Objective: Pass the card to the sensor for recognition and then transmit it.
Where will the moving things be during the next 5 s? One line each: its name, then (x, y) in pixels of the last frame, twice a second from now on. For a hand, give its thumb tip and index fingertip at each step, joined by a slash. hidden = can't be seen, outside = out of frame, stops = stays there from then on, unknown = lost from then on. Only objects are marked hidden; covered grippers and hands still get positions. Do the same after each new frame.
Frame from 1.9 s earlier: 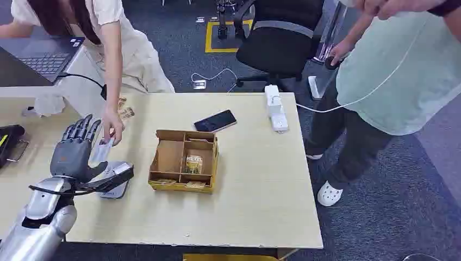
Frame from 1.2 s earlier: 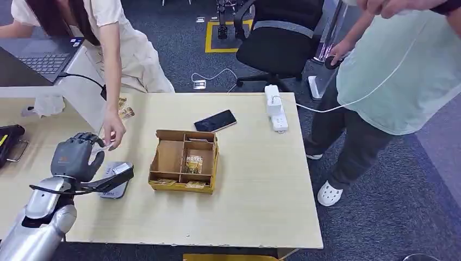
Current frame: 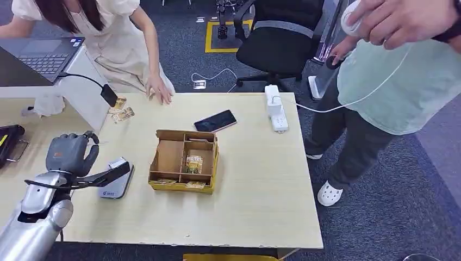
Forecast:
white ID card: (94, 144) (94, 146) (103, 173) (104, 179) (101, 169) (88, 133) (80, 114) (85, 108) (91, 87) (67, 44) (66, 47)
five-fingered robot hand: (97, 146)/(97, 140) (97, 147)/(97, 141) (101, 177)/(102, 172) (100, 188)/(102, 182) (96, 177)/(97, 171) (84, 139)/(84, 133) (76, 120)/(77, 114) (78, 119)/(77, 107) (82, 138)/(70, 101) (94, 169)/(93, 122) (118, 180)/(128, 135)
seated woman's hand: (148, 96)/(161, 103) (146, 95)/(158, 102) (147, 95)/(158, 102) (143, 95)/(153, 102) (121, 90)/(129, 103) (97, 108)/(120, 127) (88, 109)/(89, 114) (93, 103)/(93, 108) (101, 81)/(100, 86) (80, 41)/(78, 46) (98, 48)/(99, 53)
standing man's right hand with wristwatch: (355, 9)/(346, 23) (349, 69)/(341, 84) (350, 80)/(344, 94) (351, 58)/(347, 70) (362, 0)/(365, 6) outside (360, 0)/(365, 5) (355, 1)/(360, 11) (382, 0)/(389, 7) outside outside

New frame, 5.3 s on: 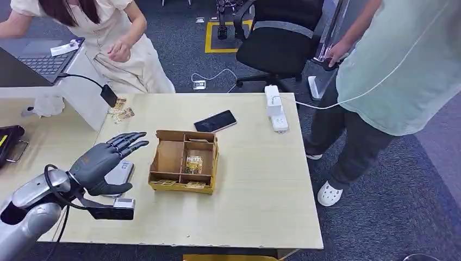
five-fingered robot hand: (132, 186)/(148, 143) (165, 192)/(181, 150) (184, 195)/(197, 157) (185, 197)/(197, 158) (177, 190)/(188, 152) (171, 186)/(181, 149) (168, 189)/(180, 152) (161, 190)/(175, 153) (158, 191)/(174, 154) (143, 187)/(161, 150) (131, 184)/(151, 147)
seated woman's hand: (109, 52)/(112, 57) (141, 80)/(147, 88) (140, 95)/(149, 102) stops
standing man's right hand with wristwatch: outside outside outside (372, 0)/(378, 4) (366, 0)/(371, 6) (360, 1)/(364, 10) (358, 3)/(362, 13) (363, 2)/(368, 11) (376, 0)/(383, 5) outside outside

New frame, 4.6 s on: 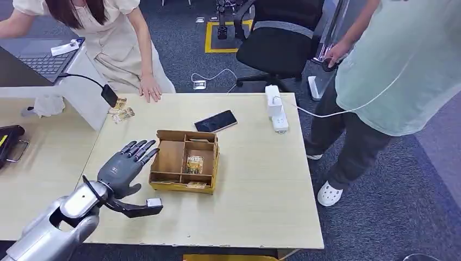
yellow cardboard divider box: (184, 162) (184, 162) (184, 162) (184, 162) (184, 162) (184, 162) (184, 162) (184, 162) (184, 162) (182, 165) (177, 169)
five-fingered robot hand: (140, 186)/(158, 149) (129, 184)/(150, 147) (118, 185)/(143, 147) (118, 194)/(148, 156) (143, 195)/(171, 159) (151, 196)/(177, 161) (153, 197)/(177, 163) (151, 199)/(175, 165) (148, 199)/(169, 169) (150, 190)/(157, 179) (149, 190)/(154, 181)

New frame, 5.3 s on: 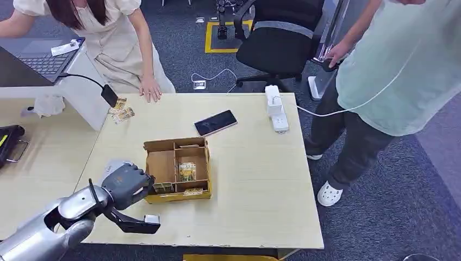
five-fingered robot hand: (148, 190)/(153, 180) (140, 195)/(159, 164) (128, 186)/(146, 146) (129, 189)/(150, 149) (141, 194)/(166, 158) (165, 203)/(190, 169) (170, 207)/(194, 173) (176, 211)/(198, 178) (184, 210)/(207, 176) (184, 208)/(204, 178) (185, 197)/(191, 188)

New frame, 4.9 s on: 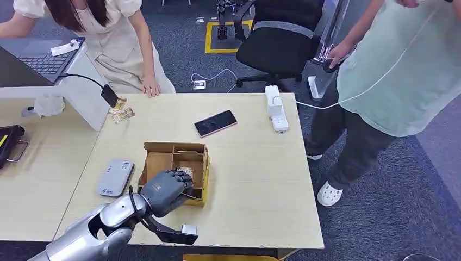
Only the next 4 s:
yellow cardboard divider box: (174, 174) (173, 176) (171, 170) (168, 162) stops
yellow hotel card: (187, 195) (185, 194) (177, 186) (167, 176) (160, 159) (153, 120) (147, 101) (142, 98) (140, 95)
five-fingered robot hand: (185, 198)/(192, 188) (184, 196)/(189, 189) (174, 189)/(179, 181) (161, 179)/(166, 171) (152, 161)/(156, 154) (147, 122)/(149, 115) (142, 105)/(142, 97) (136, 101)/(136, 94) (133, 99)/(133, 92)

